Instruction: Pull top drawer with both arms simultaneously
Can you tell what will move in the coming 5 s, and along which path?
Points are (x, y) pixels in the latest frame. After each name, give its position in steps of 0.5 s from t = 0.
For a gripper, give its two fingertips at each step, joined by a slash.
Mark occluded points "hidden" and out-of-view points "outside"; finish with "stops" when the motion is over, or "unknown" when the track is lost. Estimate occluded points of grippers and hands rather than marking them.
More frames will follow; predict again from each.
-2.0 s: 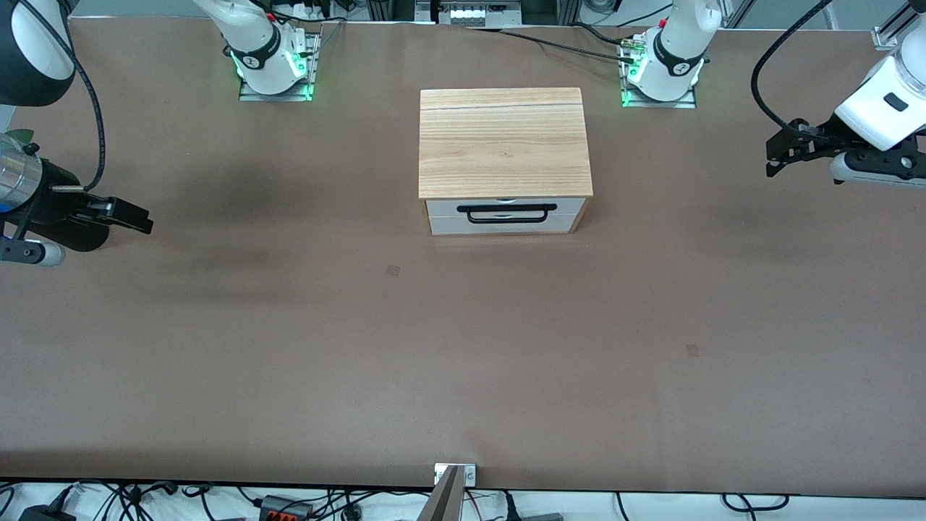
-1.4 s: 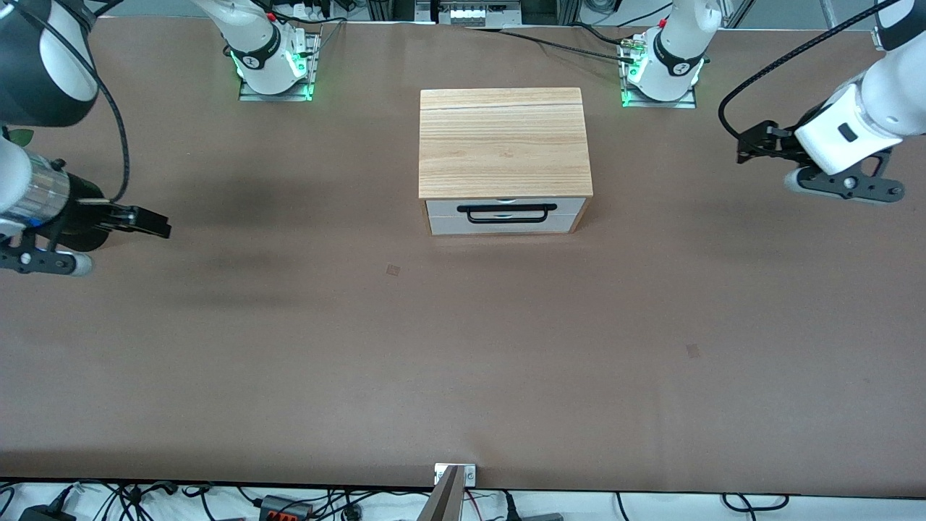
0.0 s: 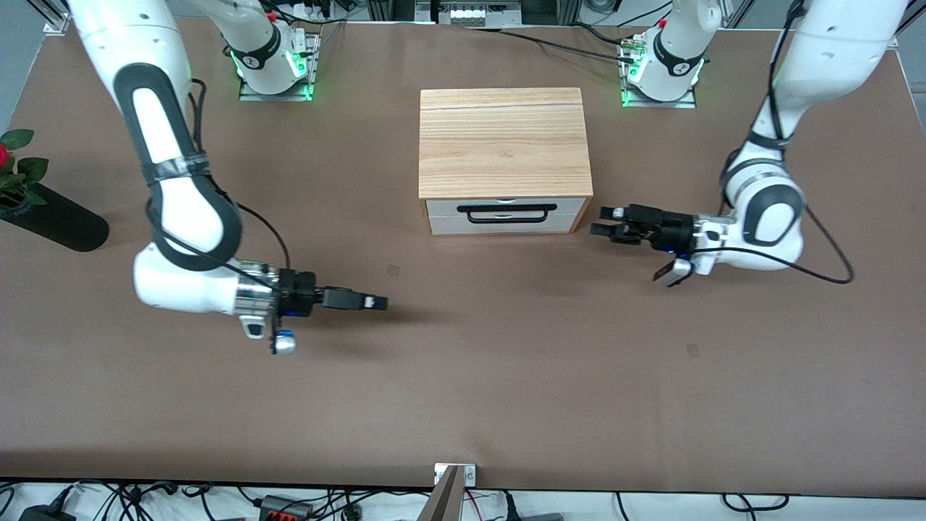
robot's left gripper: (599, 212)/(591, 227) (553, 209)/(546, 224) (548, 205)/(541, 220) (536, 207)/(533, 215) (534, 212)/(533, 215) (534, 212)/(533, 215) (534, 212)/(533, 215) (534, 212)/(533, 215) (534, 212)/(533, 215) (534, 214)/(533, 216) (535, 230)/(534, 233)
robot's right gripper: (373, 301)/(383, 303) (433, 285)/(442, 279) (451, 259)/(461, 246) (463, 241)/(472, 225) (469, 240)/(475, 226) (479, 231)/(482, 222) (482, 225)/(484, 218) (482, 223)/(483, 217) (481, 221)/(482, 218) (481, 222)/(482, 219) (481, 239)/(482, 235)

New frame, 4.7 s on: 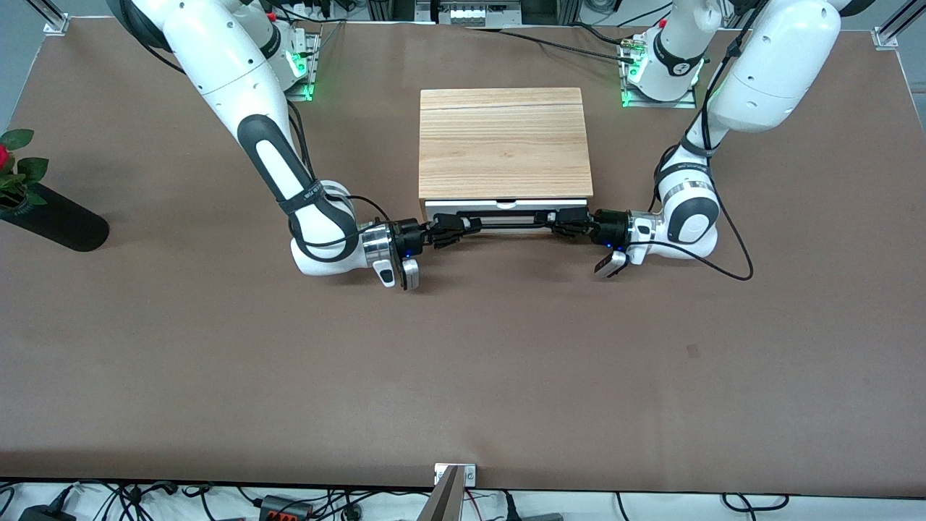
white-fronted wooden drawer with black handle: (505, 165) (506, 183) (506, 198) stops
robot's left gripper: (534, 218)/(533, 221) (536, 238)/(535, 241) (537, 254)/(536, 256) (544, 256)/(540, 262) (551, 255)/(543, 265) (567, 265)/(559, 274) (611, 267)/(623, 277) (658, 265)/(691, 273) (711, 211)/(763, 215) (765, 195)/(824, 196) (766, 197)/(823, 204)
robot's right gripper: (481, 227)/(482, 223) (481, 248)/(483, 244) (481, 264)/(481, 261) (477, 274)/(478, 266) (463, 288)/(463, 277) (429, 310)/(430, 311) (390, 323)/(398, 332) (313, 322)/(333, 339) (213, 305)/(251, 318) (136, 283)/(183, 297) (114, 262)/(164, 275)

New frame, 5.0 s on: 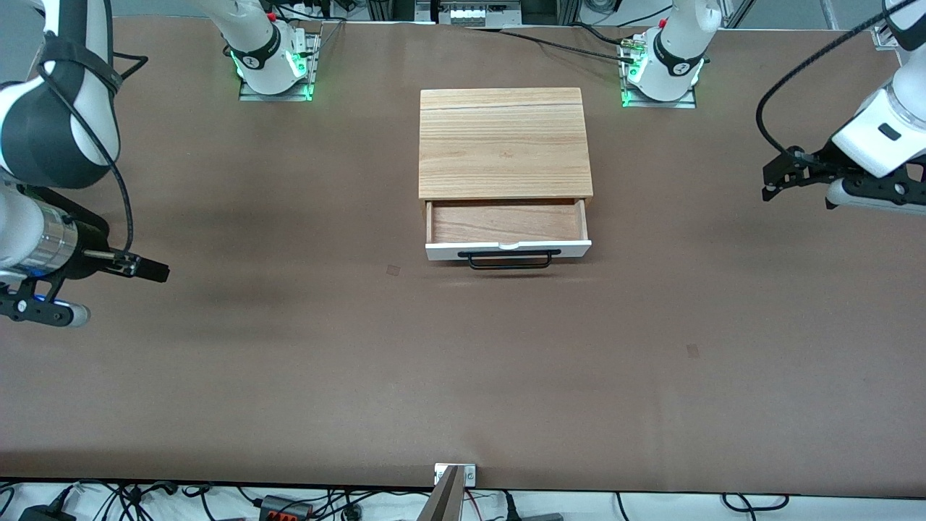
robot's left gripper: (766, 196)/(823, 204) (769, 178)/(826, 186) (772, 184)/(831, 192) (769, 184)/(828, 192) (769, 184)/(828, 192) (766, 183)/(824, 192) (753, 181)/(813, 192) stops
robot's right gripper: (114, 262)/(164, 275) (111, 237)/(160, 251) (141, 220)/(185, 238) (132, 211)/(180, 225) (127, 200)/(175, 213) (124, 196)/(172, 208) (124, 196)/(176, 201) (119, 196)/(171, 201) (116, 198)/(166, 205) (104, 198)/(153, 206) (108, 198)/(157, 206)

